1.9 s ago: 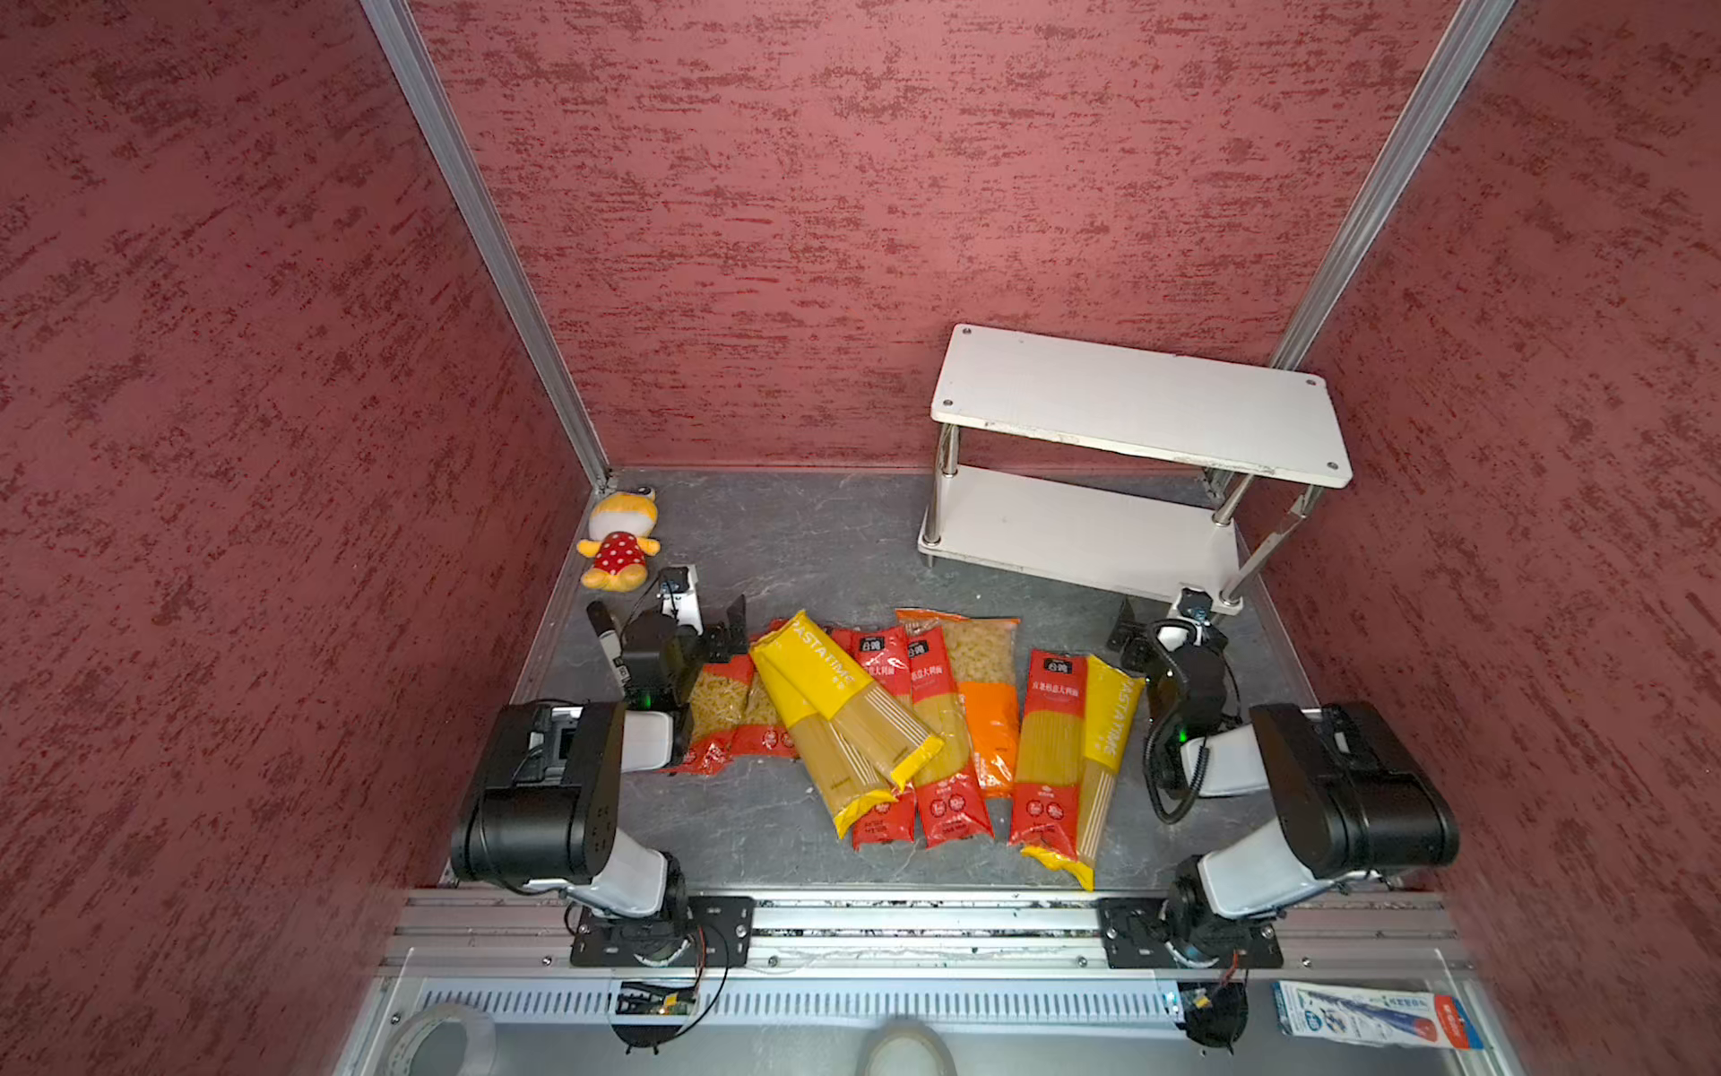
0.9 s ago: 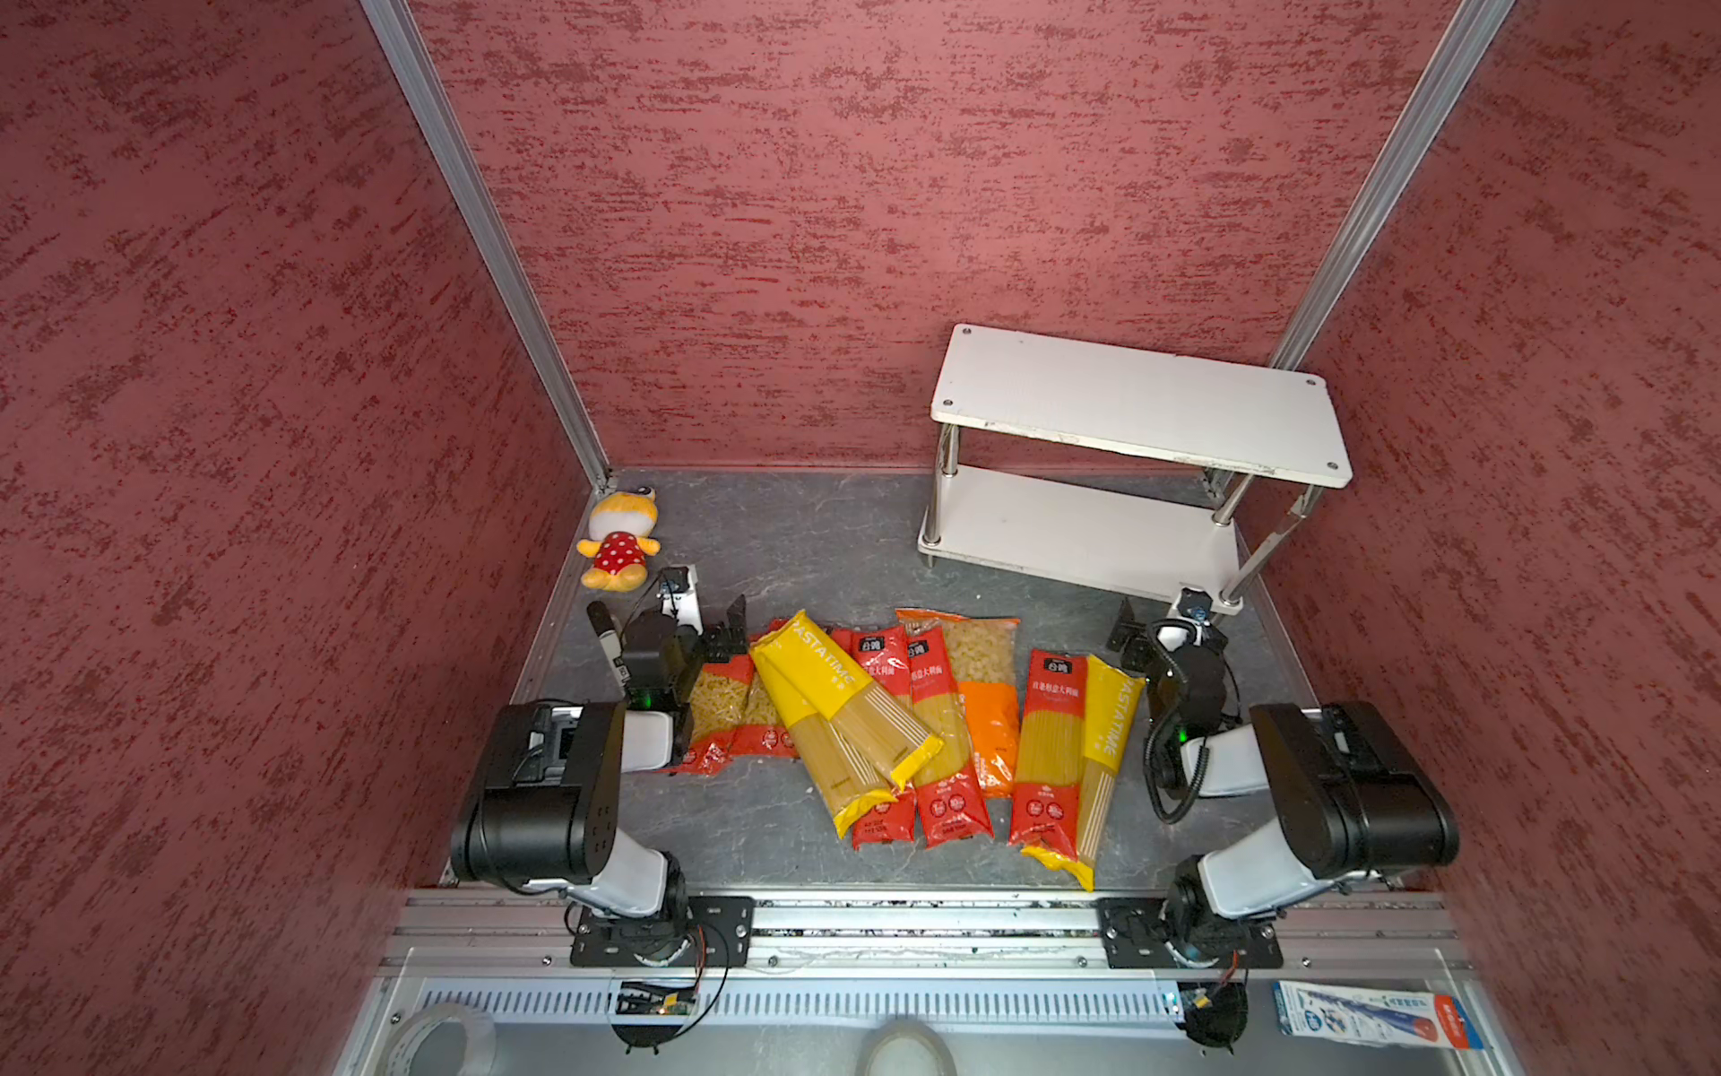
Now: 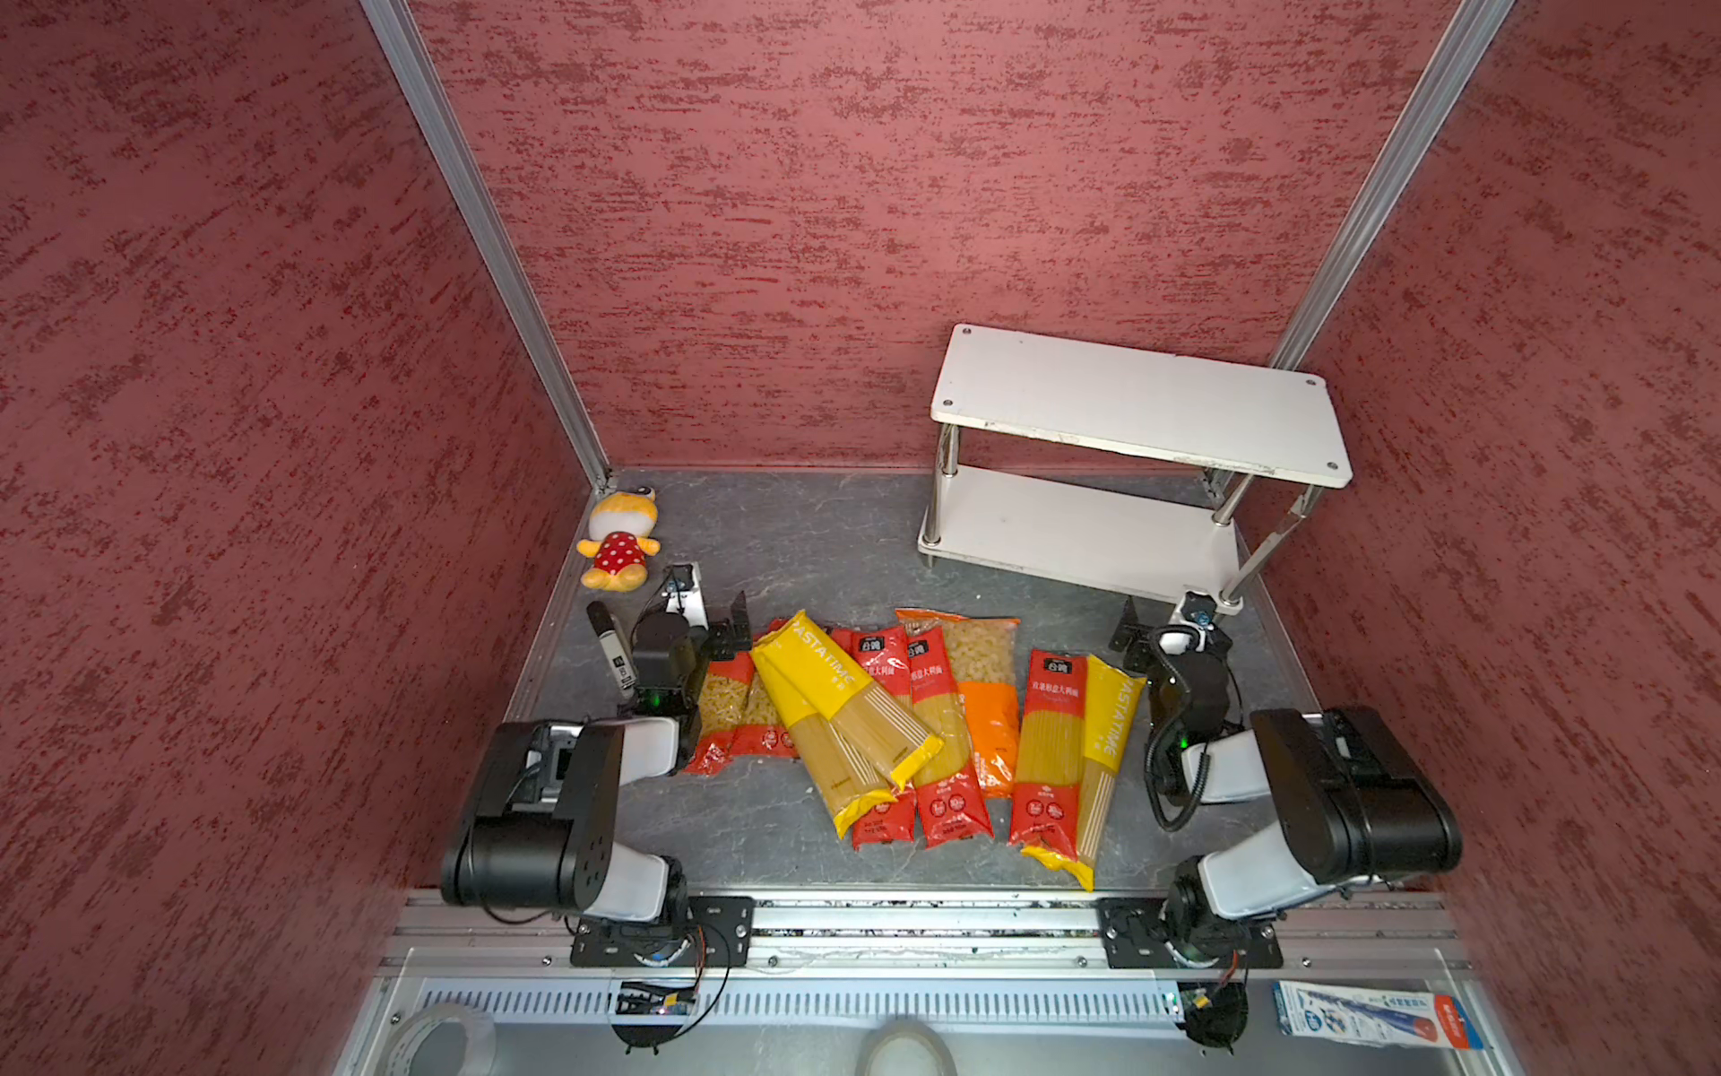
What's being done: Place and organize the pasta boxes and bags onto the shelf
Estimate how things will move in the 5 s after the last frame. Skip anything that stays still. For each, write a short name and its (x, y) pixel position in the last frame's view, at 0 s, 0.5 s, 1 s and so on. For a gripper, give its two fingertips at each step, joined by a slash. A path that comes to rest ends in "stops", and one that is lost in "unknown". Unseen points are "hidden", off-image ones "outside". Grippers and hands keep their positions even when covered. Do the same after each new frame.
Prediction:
red spaghetti bag: (1049, 751) (1049, 751) (1049, 751) (1049, 751) (1049, 751) (1049, 751) (1048, 750) (1046, 748) (1019, 691) (996, 644) (989, 633)
robot's left gripper: (678, 598)/(741, 595) (641, 567)/(710, 545) (635, 595)/(681, 560) (718, 603)/(780, 584) (890, 664)/(936, 666) (958, 684)/(983, 685) (957, 691)/(975, 690) (957, 685)/(974, 684) (935, 619)/(959, 617) (968, 595)/(984, 590) (980, 571)/(985, 570)
robot's right gripper: (1132, 600)/(1199, 615) (1133, 601)/(1200, 617) (1144, 569)/(1212, 586) (1134, 559)/(1172, 582) (1097, 685)/(1122, 703) (1055, 713)/(1079, 734) (1040, 710)/(1060, 732) (1041, 718)/(1047, 724) (1039, 674)/(1042, 677) (987, 623)/(990, 623) (984, 614)/(987, 614)

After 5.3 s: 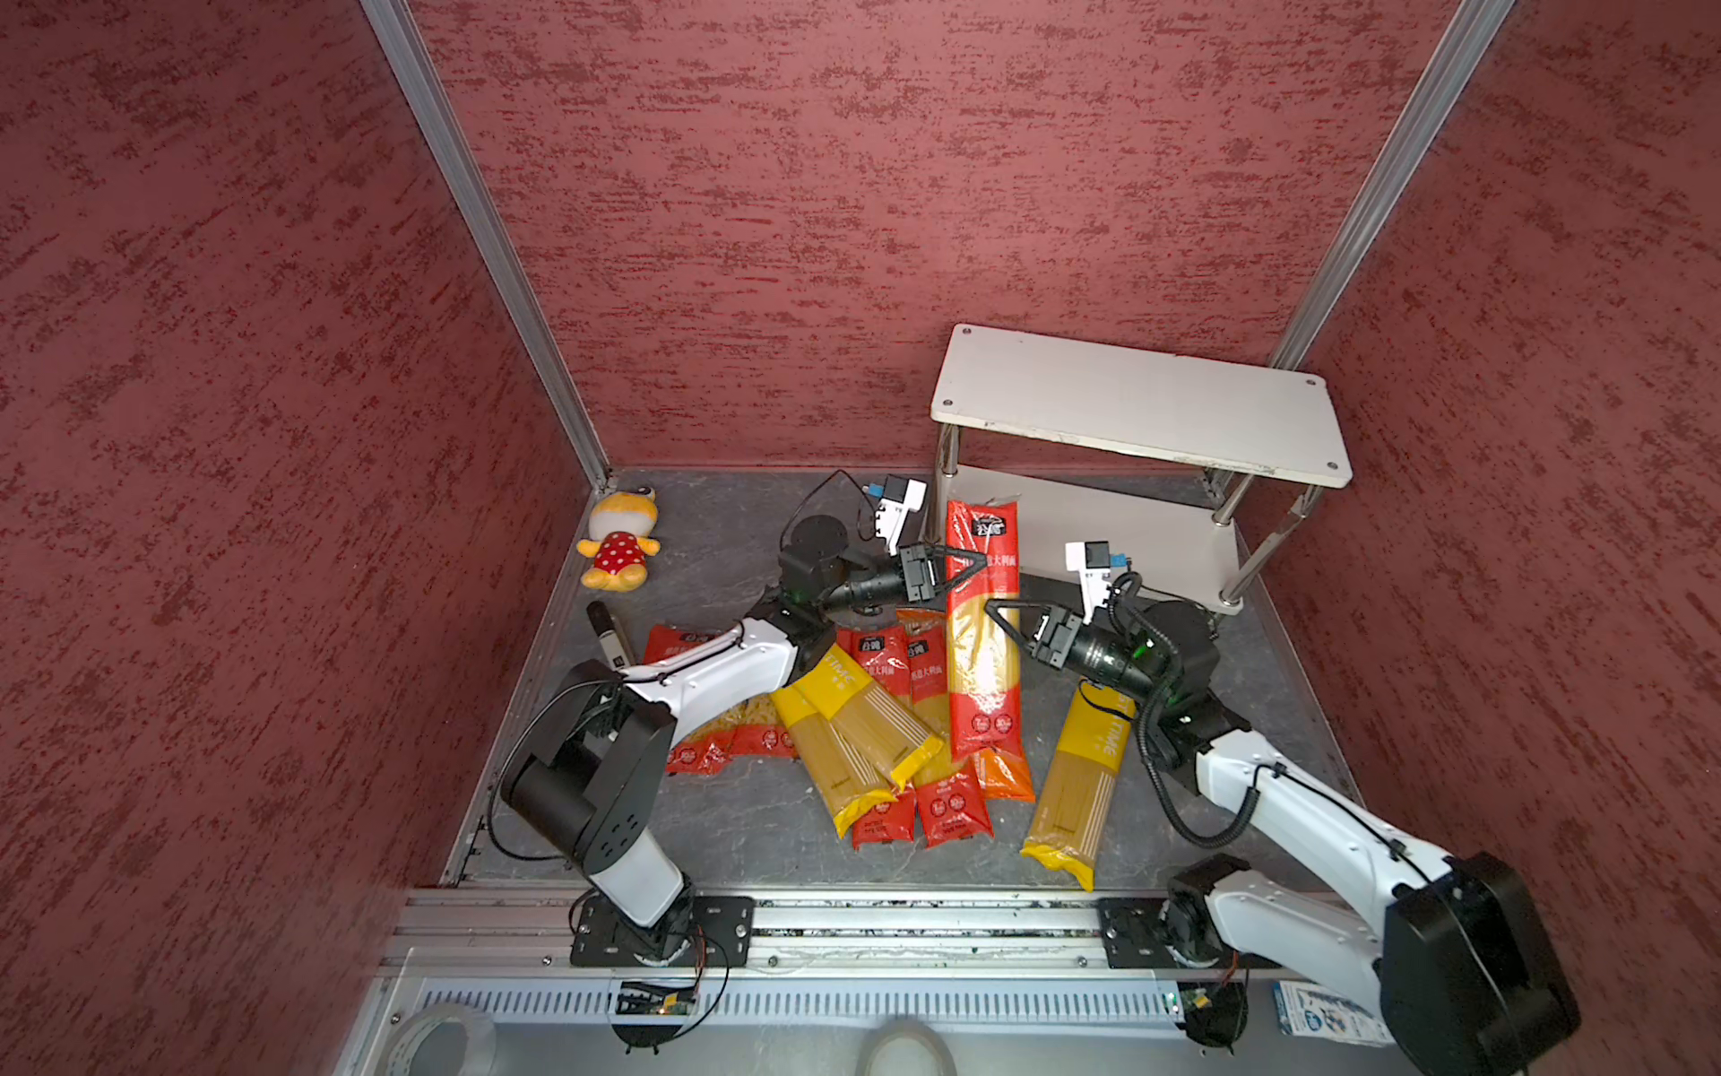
red spaghetti bag: (984, 627) (972, 576) (972, 519) (988, 451) (1005, 382) (1033, 347) (1013, 372) (1006, 384) (1006, 383) (996, 379) (990, 378)
robot's left gripper: (981, 561)/(984, 560) (951, 487)/(953, 486) (954, 480)/(957, 479) (941, 463)/(950, 454) (928, 463)/(937, 455) (880, 529)/(908, 527) (901, 550)/(933, 550) stops
robot's right gripper: (984, 606)/(990, 607) (985, 636)/(992, 635) (981, 629)/(982, 628) (976, 599)/(976, 599) (983, 496)/(983, 497) (1021, 397)/(1022, 403) (1003, 403)/(1007, 423) (1011, 433)/(1016, 457) (1005, 418)/(1008, 437) (993, 417)/(994, 424) (991, 417)/(993, 425)

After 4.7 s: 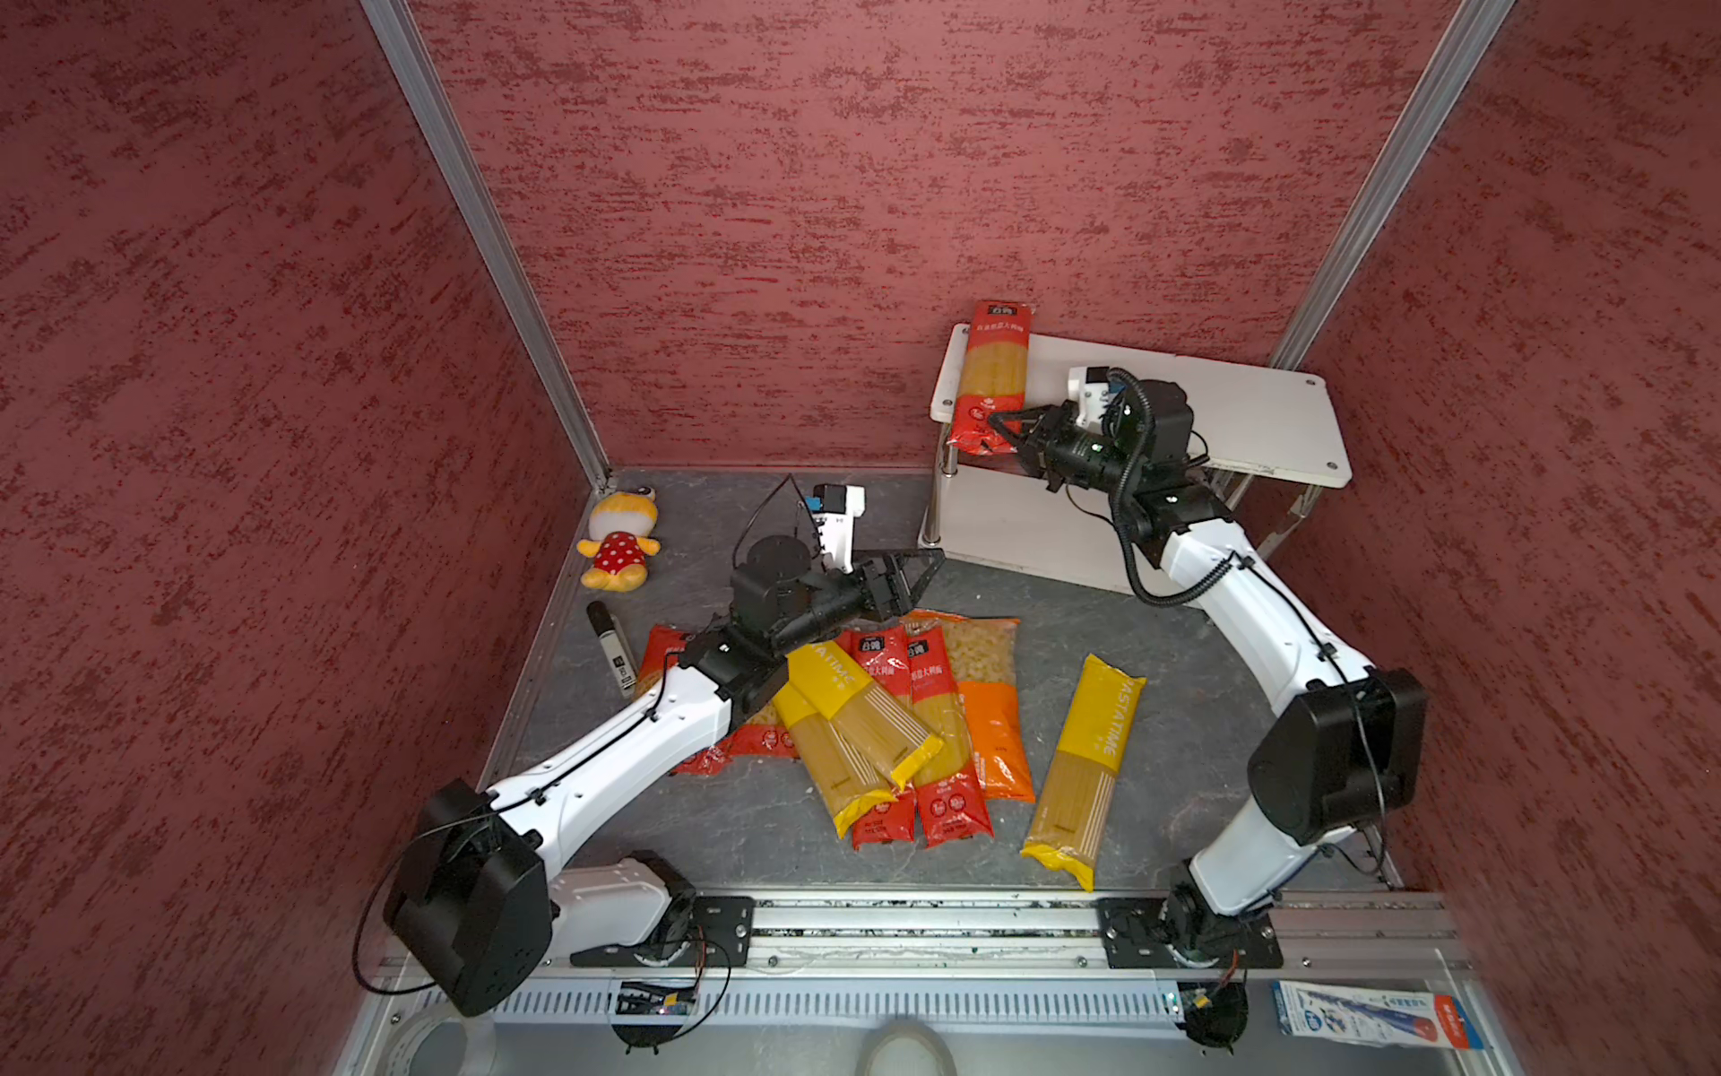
red spaghetti bag: (938, 734) (938, 734) (938, 734) (937, 734) (936, 734) (933, 732) (962, 698) (962, 648) (945, 640) stops
robot's left gripper: (908, 554)/(941, 556) (905, 555)/(940, 557) (879, 582)/(915, 584) (905, 667)/(945, 670) (875, 666)/(916, 662) (872, 663)/(913, 658) (859, 620)/(893, 616) (878, 596)/(903, 605) (910, 584)/(927, 606) (937, 590)/(947, 611) (939, 590)/(945, 603)
robot's right gripper: (991, 418)/(993, 425) (988, 417)/(993, 438) (1006, 506)/(1017, 527) (954, 690)/(977, 701) (931, 696)/(955, 705) (928, 699)/(935, 701) (960, 670)/(965, 670) (966, 628)/(969, 626) (952, 626)/(953, 621) stops

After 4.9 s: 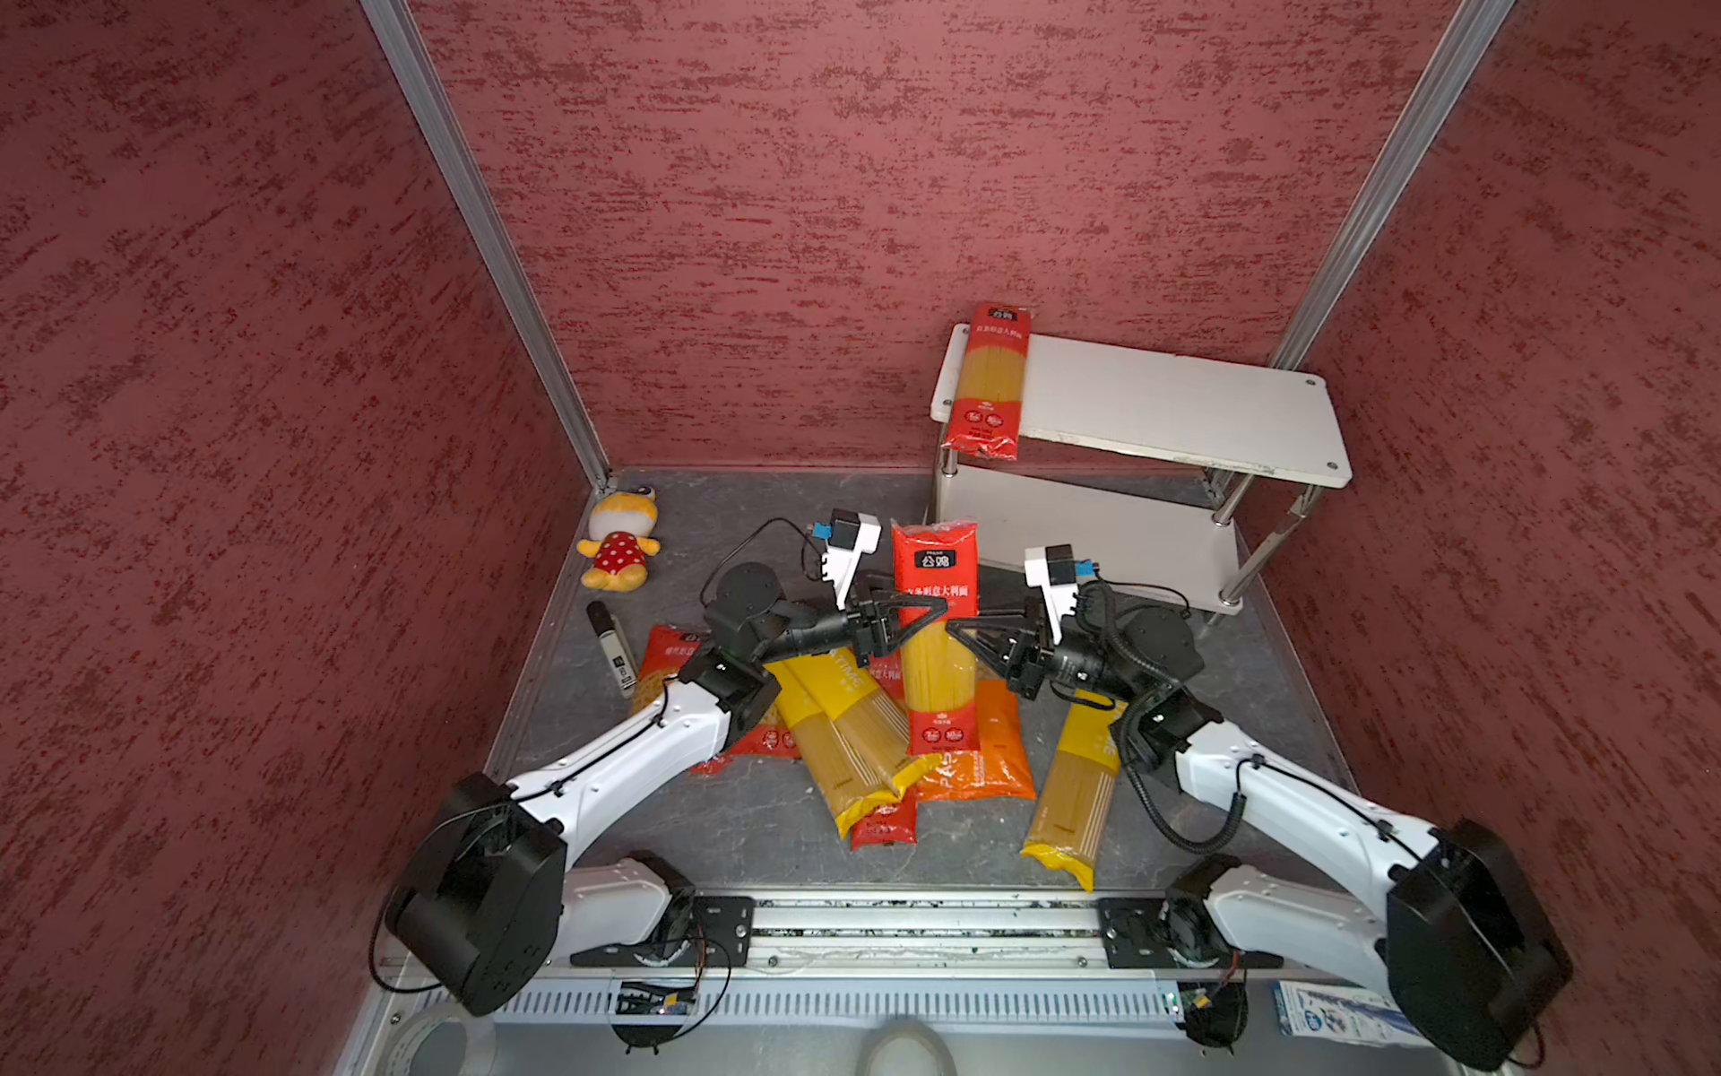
red spaghetti bag: (938, 638) (931, 624) (915, 591) (897, 541) (898, 538) (907, 545) (909, 546) (909, 542) (919, 504) (1035, 390) (1074, 367)
robot's left gripper: (939, 592)/(945, 605) (939, 581)/(944, 592) (913, 552)/(918, 558) (887, 493)/(892, 498) (890, 497)/(895, 501) (901, 504)/(905, 508) (901, 504)/(905, 508) (898, 498)/(904, 504) (887, 484)/(900, 495) (879, 508)/(894, 519) (912, 577)/(933, 589)
robot's right gripper: (947, 622)/(948, 618) (948, 616)/(951, 605) (944, 628)/(952, 600) (942, 645)/(955, 621) (941, 648)/(959, 621) (927, 638)/(938, 618) (925, 638)/(927, 631) (927, 635)/(928, 629) (932, 611)/(934, 606) (1020, 455)/(1023, 456) (1052, 425)/(1054, 433)

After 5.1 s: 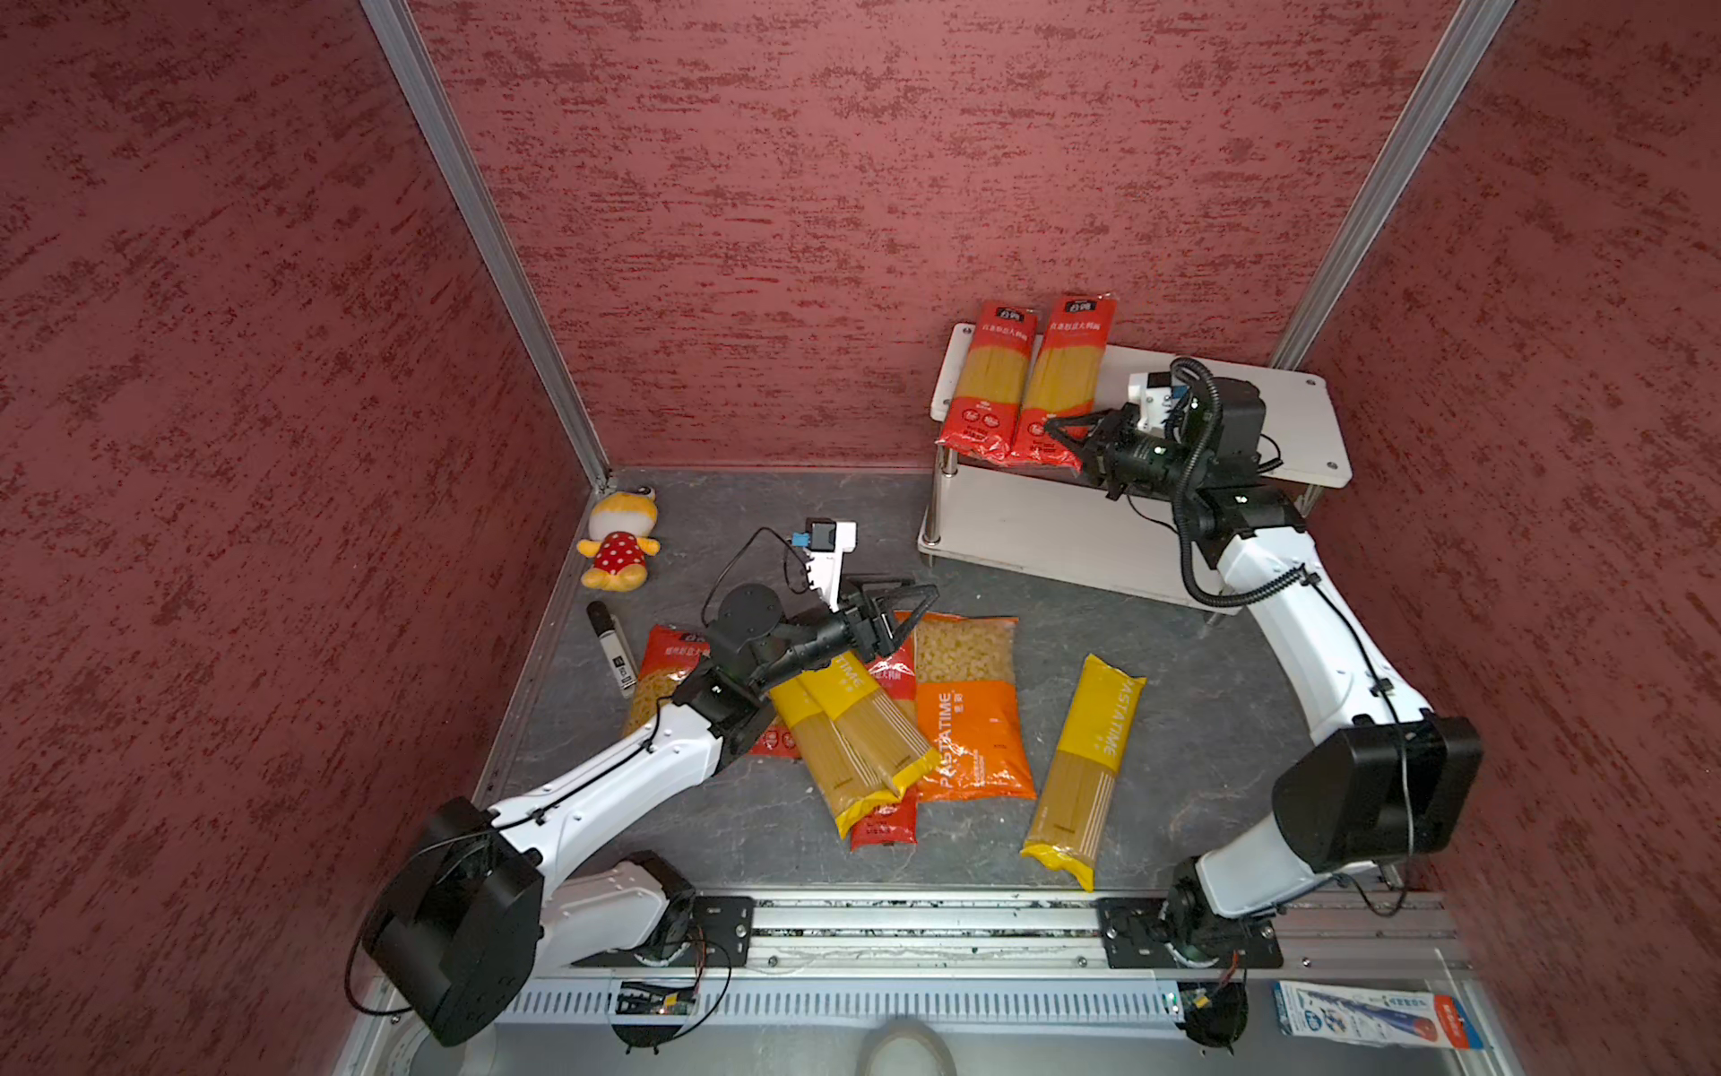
red spaghetti bag: (882, 737) (882, 737) (882, 737) (882, 737) (882, 737) (882, 737) (882, 737) (882, 737) (882, 737) (925, 711) (983, 666)
yellow spaghetti bag: (852, 699) (852, 699) (852, 699) (852, 699) (852, 699) (852, 699) (852, 699) (852, 699) (852, 699) (865, 706) (884, 720)
robot's left gripper: (913, 579)/(935, 591) (916, 581)/(939, 594) (925, 589)/(948, 604) (923, 592)/(947, 606) (924, 593)/(948, 607) (920, 590)/(945, 605) (830, 599)/(863, 599) (840, 668)/(879, 663) (837, 667)/(875, 661) (818, 643)/(855, 635) (841, 617)/(877, 619)
robot's right gripper: (1052, 422)/(1054, 431) (1076, 420)/(1080, 440) (1077, 415)/(1080, 430) (1068, 410)/(1069, 412) (1055, 409)/(1056, 411) (1052, 420)/(1062, 434) (997, 565)/(1010, 576) (912, 668)/(933, 676) (884, 662)/(897, 666) (924, 637)/(928, 637) (983, 600)/(988, 597)

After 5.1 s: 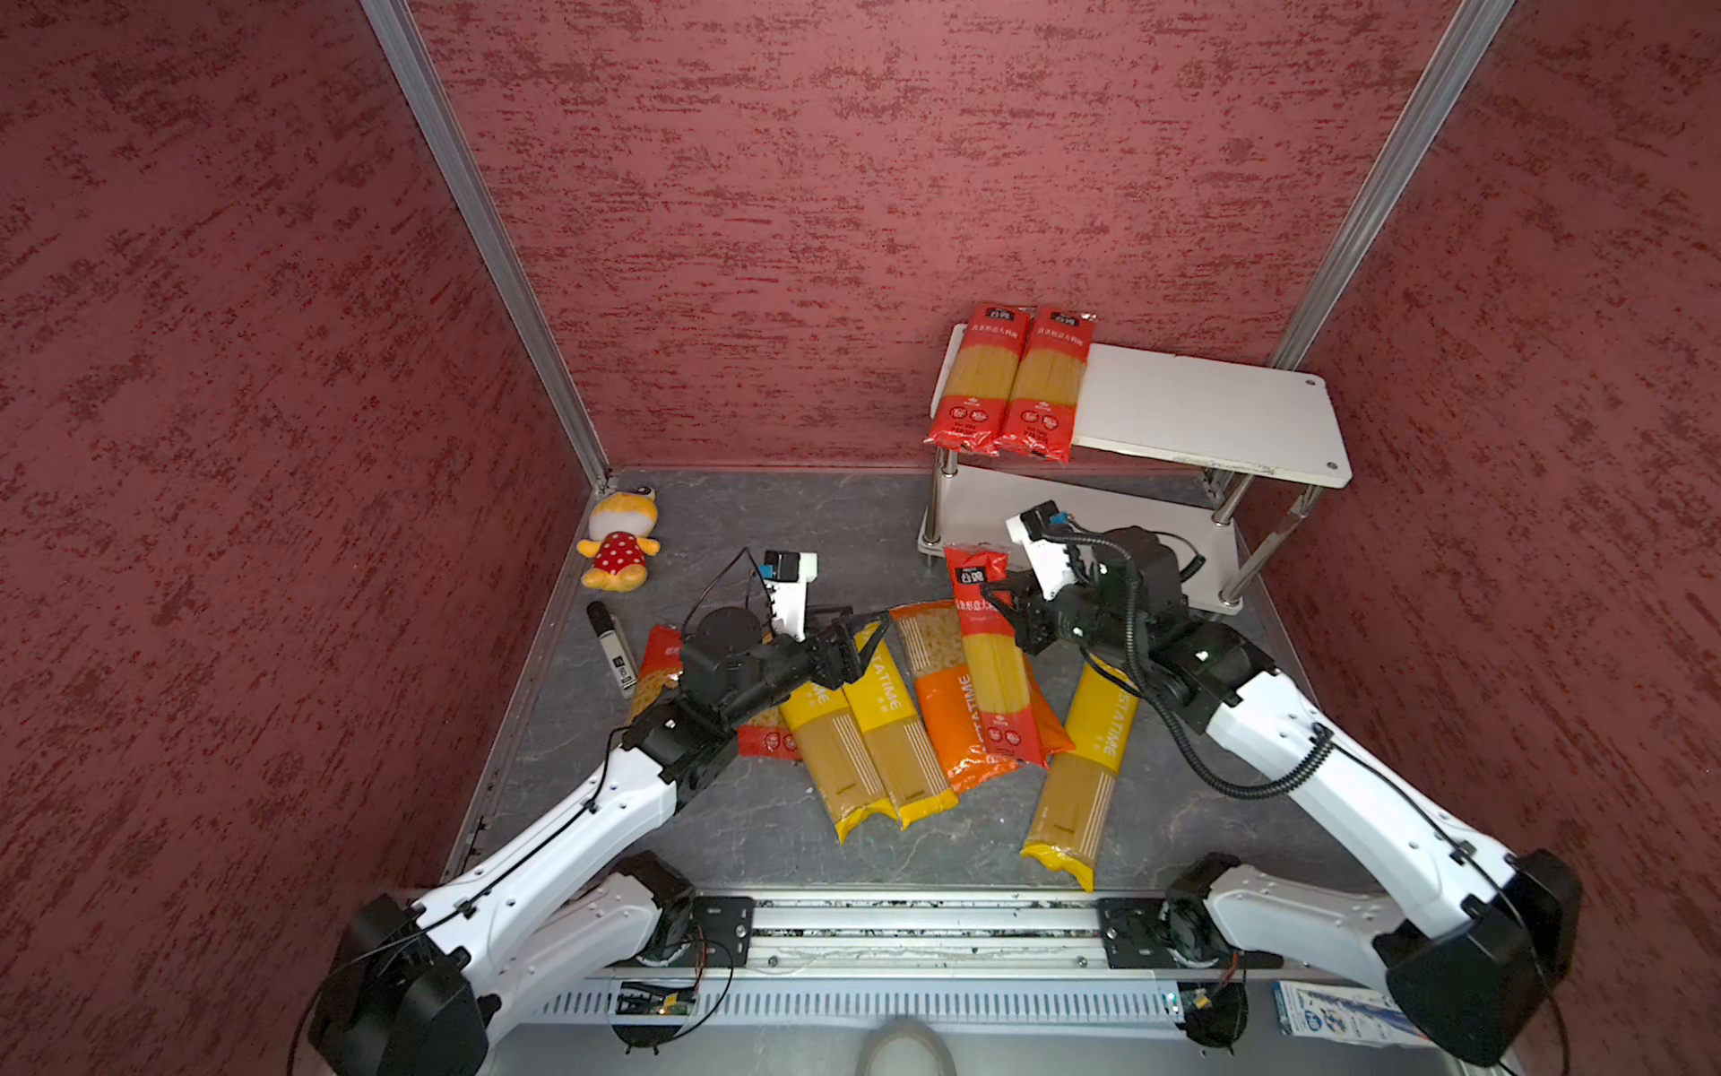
red spaghetti bag: (995, 656) (955, 608) (941, 592) (941, 592) (901, 543) (901, 511) (910, 519) (914, 514) (965, 460) (1148, 320) (1113, 390)
robot's left gripper: (853, 609)/(889, 618) (909, 599)/(931, 632) (931, 584)/(940, 603) (936, 588)/(939, 596) (897, 544)/(902, 548) (900, 514)/(904, 517) (912, 522)/(916, 525) (902, 514)/(908, 516) (870, 497)/(887, 502) (874, 543)/(896, 546) (886, 556)/(909, 560)
robot's right gripper: (981, 589)/(986, 587) (953, 556)/(955, 550) (944, 540)/(946, 534) (956, 538)/(961, 523) (975, 597)/(994, 576) (956, 627)/(974, 608) (938, 615)/(945, 603) (939, 610)/(941, 605) (973, 539)/(975, 539) (1122, 392)/(1124, 399) (1106, 430)/(1107, 440)

